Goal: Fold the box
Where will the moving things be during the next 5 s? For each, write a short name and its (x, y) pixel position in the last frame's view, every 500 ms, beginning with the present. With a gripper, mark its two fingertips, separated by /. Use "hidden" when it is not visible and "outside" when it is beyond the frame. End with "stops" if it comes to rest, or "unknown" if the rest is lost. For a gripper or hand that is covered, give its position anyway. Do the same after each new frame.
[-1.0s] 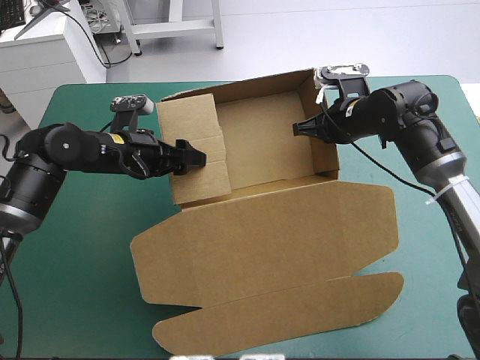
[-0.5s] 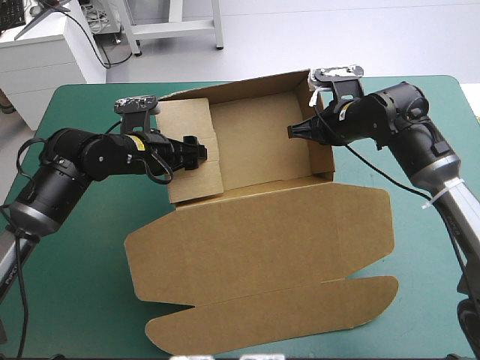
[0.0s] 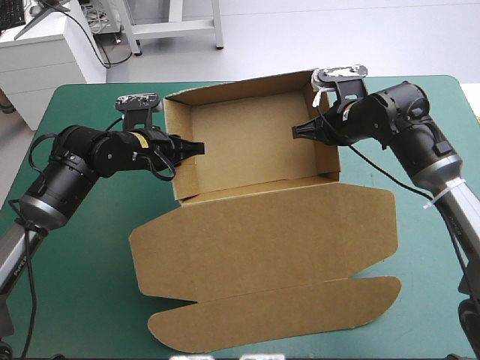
brown cardboard box: (262, 215) (260, 220) (267, 232) (264, 235) (263, 231) (263, 231) (263, 231) (263, 231) (263, 231) (263, 231) (270, 233)
left gripper: (175, 155)/(185, 155) (179, 155)/(185, 155) (201, 164)/(206, 164) (203, 166)/(208, 167) (195, 164)/(225, 167) (196, 135)/(228, 138) (181, 84)/(215, 90) (137, 113)/(174, 124) (123, 216)/(139, 245) (116, 268)/(125, 306) (117, 271)/(125, 310)
right gripper: (317, 139)/(323, 139) (320, 149)/(326, 149) (322, 163)/(328, 163) (321, 170)/(326, 170) (300, 175)/(331, 172) (298, 154)/(331, 154) (326, 126)/(360, 123) (339, 139)/(376, 136) (316, 154)/(350, 151) (305, 168)/(335, 166) (316, 165)/(326, 164)

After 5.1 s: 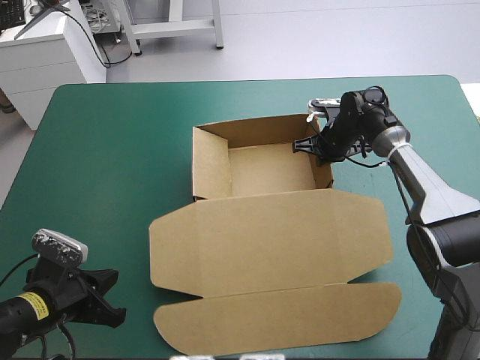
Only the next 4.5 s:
brown cardboard box: (271, 233) (366, 171) (416, 181) (422, 194) (419, 197) stops
left gripper: (118, 272)/(125, 310) (118, 272)/(125, 310) (117, 274)/(125, 312) (116, 278)/(125, 315) (112, 277)/(123, 314) (103, 271)/(117, 307) (91, 275)/(102, 327) (90, 280)/(102, 336) (92, 286)/(103, 345) (92, 289)/(103, 349)
right gripper: (319, 164)/(324, 164) (439, 111)/(445, 111) outside outside (463, 119)/(478, 133) (394, 145)/(436, 146) (374, 243)/(391, 204) (378, 280)/(396, 233) (385, 309)/(407, 258) (389, 323)/(413, 270)

